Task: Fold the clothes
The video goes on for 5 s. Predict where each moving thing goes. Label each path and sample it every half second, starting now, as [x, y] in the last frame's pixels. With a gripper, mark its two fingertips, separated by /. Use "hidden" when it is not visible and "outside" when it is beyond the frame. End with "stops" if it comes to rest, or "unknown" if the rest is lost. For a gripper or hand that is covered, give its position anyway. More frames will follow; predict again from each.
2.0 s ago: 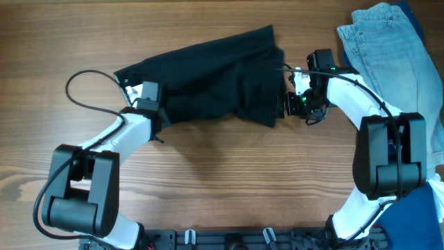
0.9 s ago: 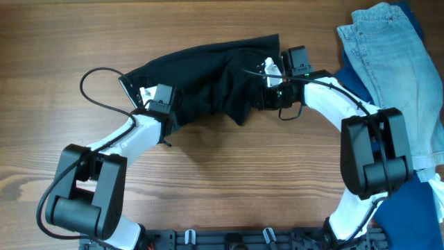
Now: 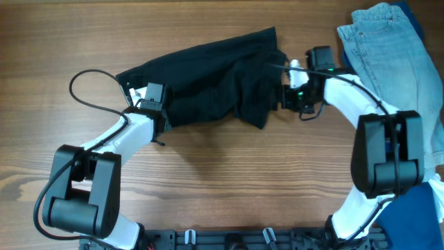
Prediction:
black shorts: [212, 81] [205, 78] [201, 81] [211, 81] [226, 86] [228, 86] [229, 85] [229, 85] [228, 85] stops
robot's left gripper: [147, 126]/[147, 125] [146, 128]/[146, 128] [145, 128]/[146, 128] [145, 128]/[146, 128] [144, 131]/[145, 131] [126, 133]/[156, 123] [126, 137]/[158, 127] [124, 111]/[155, 99] [143, 103]/[167, 94] [152, 84]/[170, 77] [150, 82]/[150, 82]
robot's right gripper: [263, 105]/[288, 107] [236, 91]/[253, 93] [243, 94]/[243, 94] [280, 94]/[280, 94] [316, 101]/[316, 102] [313, 98]/[324, 108] [315, 89]/[333, 105] [290, 95]/[316, 99] [266, 109]/[291, 107] [269, 119]/[292, 117] [270, 120]/[292, 119]

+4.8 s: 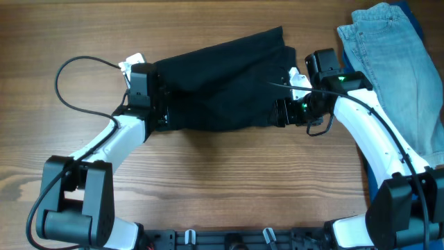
black shorts: [227, 85] [221, 85] [216, 85] [216, 85] [215, 84] [213, 85] [210, 86] [211, 85] [212, 85] [213, 84] [220, 81]
robot's left gripper: [152, 80]/[152, 80] [140, 83]/[140, 83] [122, 100]/[150, 84] [125, 97]/[153, 81] [127, 91]/[157, 75] [119, 105]/[149, 86] [108, 108]/[118, 79] [145, 119]/[142, 94] [119, 133]/[110, 109] [148, 118]/[147, 95] [157, 106]/[157, 106]
robot's right gripper: [270, 120]/[292, 119] [270, 120]/[292, 119] [265, 117]/[293, 116] [254, 106]/[279, 105] [248, 101]/[266, 102] [255, 100]/[272, 103] [257, 99]/[274, 103] [259, 102]/[276, 107] [259, 102]/[276, 107] [259, 102]/[276, 107] [268, 111]/[270, 112]

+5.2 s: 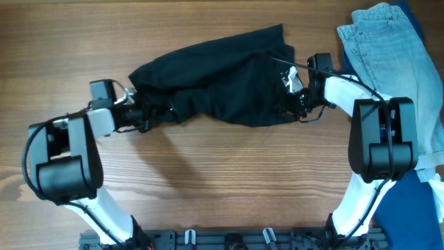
black shorts: [223, 81] [219, 82] [223, 82] [233, 83] [241, 83] [246, 83] [245, 87] [251, 89] [255, 90] [255, 90] [265, 81]
robot's left gripper: [168, 108]/[168, 108] [159, 116]/[160, 116] [154, 101]/[154, 101] [180, 92]/[180, 92] [223, 93]/[223, 93] [235, 87]/[235, 87] [253, 108]/[253, 108] [253, 107]/[254, 107] [250, 105]/[250, 105] [250, 105]/[250, 105] [264, 94]/[264, 94]
robot's right gripper: [268, 111]/[270, 112] [267, 112]/[271, 113] [267, 112]/[271, 114] [266, 113]/[271, 114] [266, 113]/[271, 115] [266, 113]/[271, 115] [264, 111]/[272, 114] [276, 94]/[297, 102] [318, 85]/[343, 96] stops

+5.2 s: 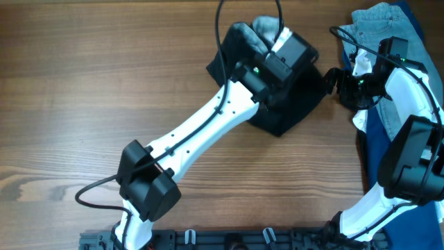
black shorts: [269, 78] [269, 67] [267, 75] [278, 68] [289, 61] [299, 56] [302, 56] [305, 56] [306, 56] [304, 56] [284, 53]
robot's left gripper: [270, 69]/[270, 69] [257, 47]/[257, 47] [265, 65]/[266, 66] [281, 53]/[281, 53] [312, 46]/[317, 48] [298, 36]/[330, 49] [260, 42]/[287, 28] [267, 75]/[291, 54] [279, 86]/[301, 66] [284, 90]/[297, 67] [263, 66]/[263, 66]
robot's right gripper: [318, 87]/[343, 98] [318, 87]/[342, 98] [317, 88]/[342, 99] [317, 89]/[341, 99] [316, 88]/[340, 99] [316, 87]/[339, 98] [316, 87]/[339, 98] [316, 86]/[339, 97] [334, 79]/[351, 98] [332, 80]/[348, 100] [331, 82]/[348, 101]

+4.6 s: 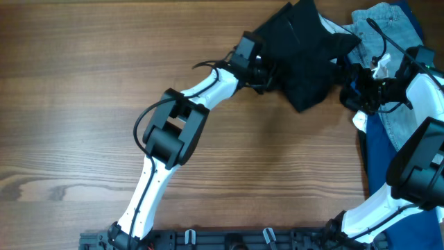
black shorts: [304, 56] [279, 53] [254, 50] [234, 52] [221, 56] [209, 58] [201, 58] [182, 57] [153, 55] [189, 60] [230, 66]
robot's left gripper: [284, 82]/[290, 71] [258, 72]/[258, 71] [214, 58]/[214, 58] [207, 71]/[223, 48] [170, 70]/[195, 56] [188, 66]/[188, 65] [184, 67]/[184, 67] [168, 67]/[168, 66] [127, 70]/[128, 69] [168, 63]/[169, 62] [197, 74]/[219, 61]
robot's right gripper: [332, 81]/[348, 100] [331, 82]/[348, 101] [331, 81]/[348, 100] [330, 80]/[346, 99] [328, 81]/[343, 100] [328, 83]/[342, 101] [328, 83]/[342, 101] [321, 85]/[336, 101] [304, 83]/[321, 98] [299, 81]/[316, 96] [298, 83]/[316, 98]

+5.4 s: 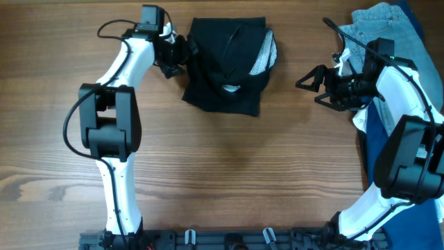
robot's left gripper: [184, 68]/[205, 51] [183, 54]/[205, 36] [198, 68]/[219, 49] [210, 74]/[233, 57] [209, 78]/[232, 61] [215, 78]/[237, 61] [208, 73]/[229, 57] [184, 68]/[203, 57] [161, 71]/[172, 57] [175, 70]/[180, 56] [207, 73]/[212, 66]
robot's right gripper: [298, 85]/[316, 99] [275, 72]/[291, 81] [260, 76]/[272, 89] [260, 65]/[270, 81] [266, 57]/[278, 74] [245, 59]/[259, 78] [253, 59]/[265, 82] [289, 47]/[296, 67] [287, 33]/[292, 48] [273, 32]/[277, 44] [272, 31]/[277, 42]

